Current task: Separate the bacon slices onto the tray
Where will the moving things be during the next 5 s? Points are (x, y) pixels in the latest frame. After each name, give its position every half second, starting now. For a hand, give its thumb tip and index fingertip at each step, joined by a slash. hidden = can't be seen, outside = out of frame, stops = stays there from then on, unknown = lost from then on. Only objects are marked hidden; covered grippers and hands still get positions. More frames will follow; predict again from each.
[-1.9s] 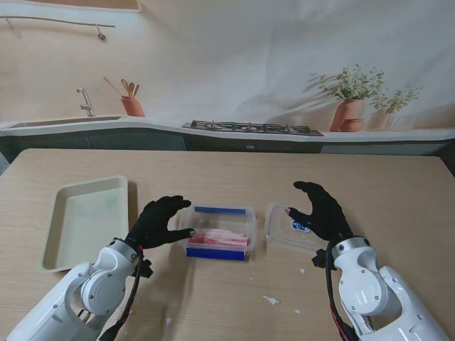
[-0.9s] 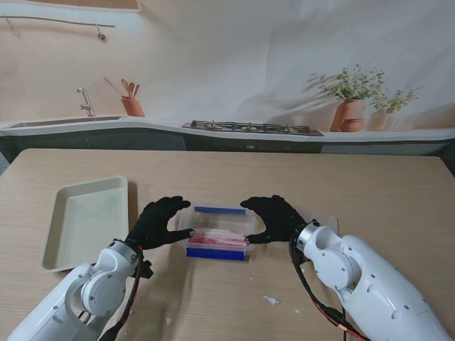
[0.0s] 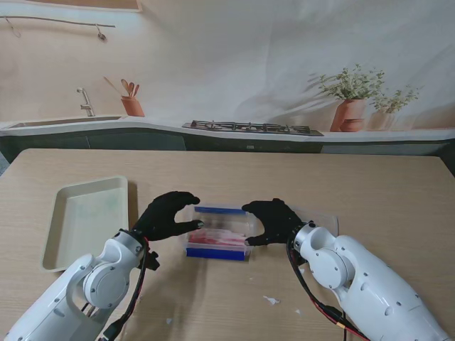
left black-gloved robot hand: (203, 224)/(199, 201) (221, 225)/(217, 211) (231, 228)/(226, 217) (237, 232)/(232, 220) (239, 236)/(234, 224) (237, 241)/(234, 226) (234, 241)/(231, 229) (234, 240)/(229, 230) (234, 240)/(229, 229) (235, 239)/(228, 228) (230, 239)/(227, 230)

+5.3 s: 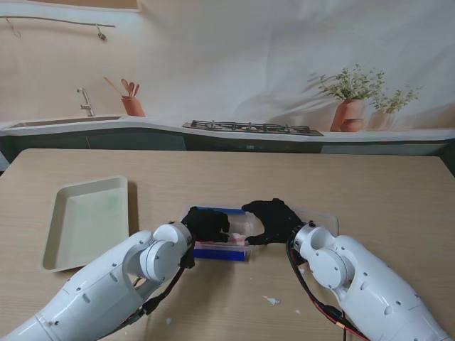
bacon slice: (218, 238) (217, 238) (217, 239) (216, 238) (214, 234) (211, 230) (171, 218) (131, 216) (96, 231) (84, 244) (86, 250)
left black-gloved robot hand: (228, 239)/(227, 231) (226, 241)/(227, 231) (224, 242)/(227, 232) (222, 239)/(226, 230) (221, 234)/(225, 224) (218, 228)/(223, 217) (178, 216)/(182, 204) (138, 213)/(141, 200) (104, 227)/(106, 214) (91, 240)/(93, 228) (92, 245)/(95, 233)

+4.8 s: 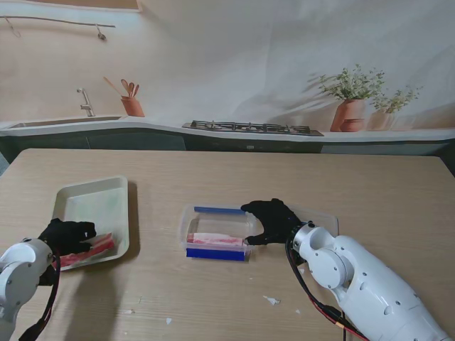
left black-gloved robot hand: (91, 247)/(94, 234) (92, 244)/(97, 230) (125, 234)/(128, 219) (158, 223)/(160, 209) (205, 218)/(205, 208) (231, 228)/(228, 221) (238, 233)/(234, 225) (241, 235)/(236, 226) (239, 238)/(233, 229) (238, 237)/(232, 227) (234, 240)/(232, 232)

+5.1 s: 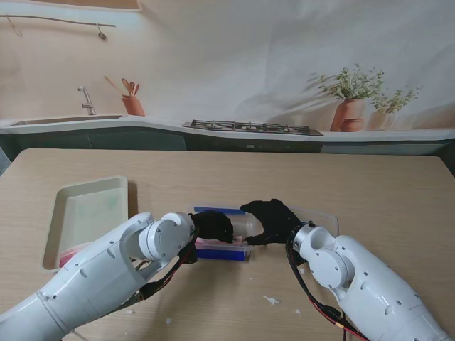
bacon slice: (218, 241) (216, 242) (215, 242) (215, 240) (215, 237) (206, 227) (183, 214) (134, 203) (107, 217) (95, 225) (89, 228)
left black-gloved robot hand: (233, 241)/(232, 233) (227, 243)/(231, 235) (225, 243)/(230, 235) (224, 242)/(231, 232) (225, 235)/(232, 225) (215, 224)/(222, 213) (190, 211)/(197, 199) (141, 200)/(149, 188) (116, 213)/(124, 199) (104, 221)/(113, 208) (97, 224)/(108, 211)

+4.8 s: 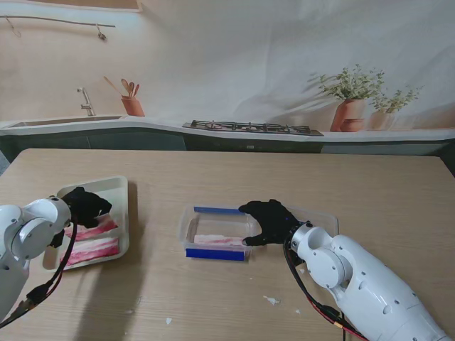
left black-gloved robot hand: (97, 224)/(109, 210) (96, 225)/(107, 213) (99, 227)/(105, 212) (112, 220)/(119, 196) (168, 210)/(173, 188) (226, 217)/(224, 204) (236, 228)/(231, 218) (240, 233)/(235, 225) (242, 238)/(237, 229) (242, 240)/(235, 231) (239, 241)/(235, 232)

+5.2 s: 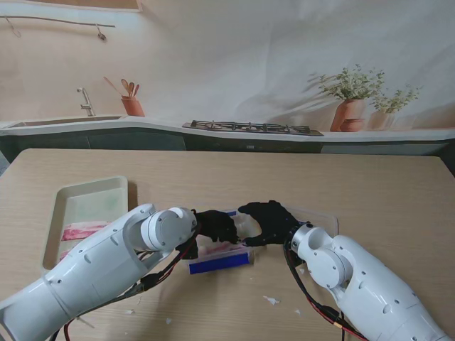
bacon slice: (220, 248) (219, 247) (218, 247) (217, 247) (215, 247) (213, 247) (212, 244) (212, 241) (215, 237) (221, 232) (223, 227)
left black-gloved robot hand: (237, 242)/(235, 233) (237, 242)/(233, 232) (235, 244)/(231, 232) (227, 248)/(226, 235) (222, 249)/(227, 238) (220, 250)/(227, 239) (220, 245)/(227, 233) (221, 241)/(227, 227) (222, 234)/(228, 217) (224, 228)/(229, 209) (223, 222)/(226, 205)

